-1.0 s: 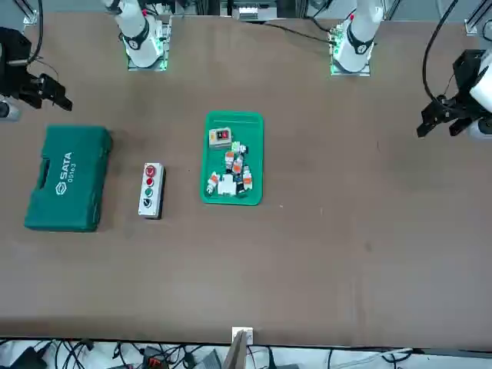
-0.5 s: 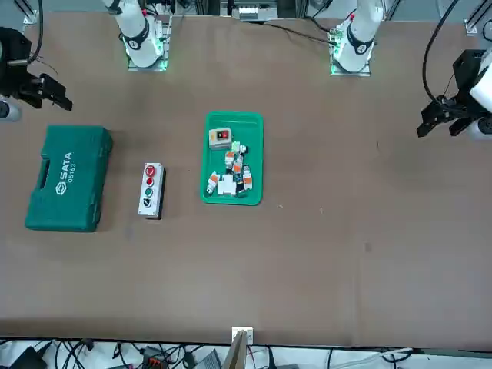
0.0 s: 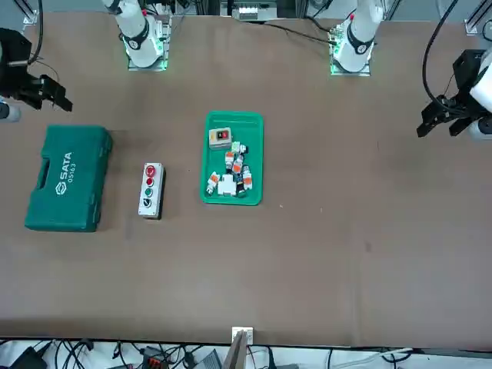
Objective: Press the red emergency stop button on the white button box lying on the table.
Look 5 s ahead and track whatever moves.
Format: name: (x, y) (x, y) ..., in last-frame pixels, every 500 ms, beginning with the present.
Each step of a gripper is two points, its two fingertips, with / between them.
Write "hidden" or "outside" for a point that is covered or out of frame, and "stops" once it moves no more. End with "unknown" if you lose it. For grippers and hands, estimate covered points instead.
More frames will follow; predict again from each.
left gripper: (71, 111)/(71, 107) (68, 118)/(70, 114) (70, 118)/(71, 114) (76, 117)/(76, 113) (86, 118)/(87, 114) (118, 135)/(118, 131) (138, 157)/(139, 154) (146, 168)/(148, 165) (150, 170)/(151, 168) stops

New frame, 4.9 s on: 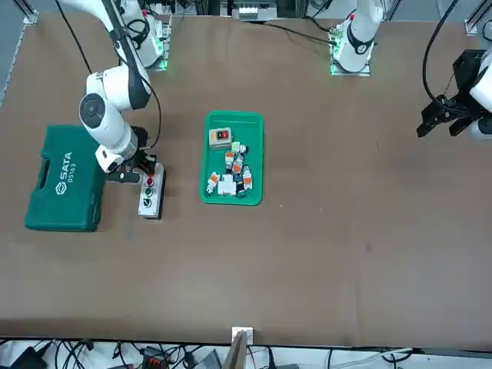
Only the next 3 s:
left gripper: (151, 173)/(153, 171) (152, 173)/(153, 171) (152, 174)/(154, 171) (152, 174)/(154, 171) (145, 170)/(147, 167) (132, 148)/(134, 145) (111, 145)/(112, 141)

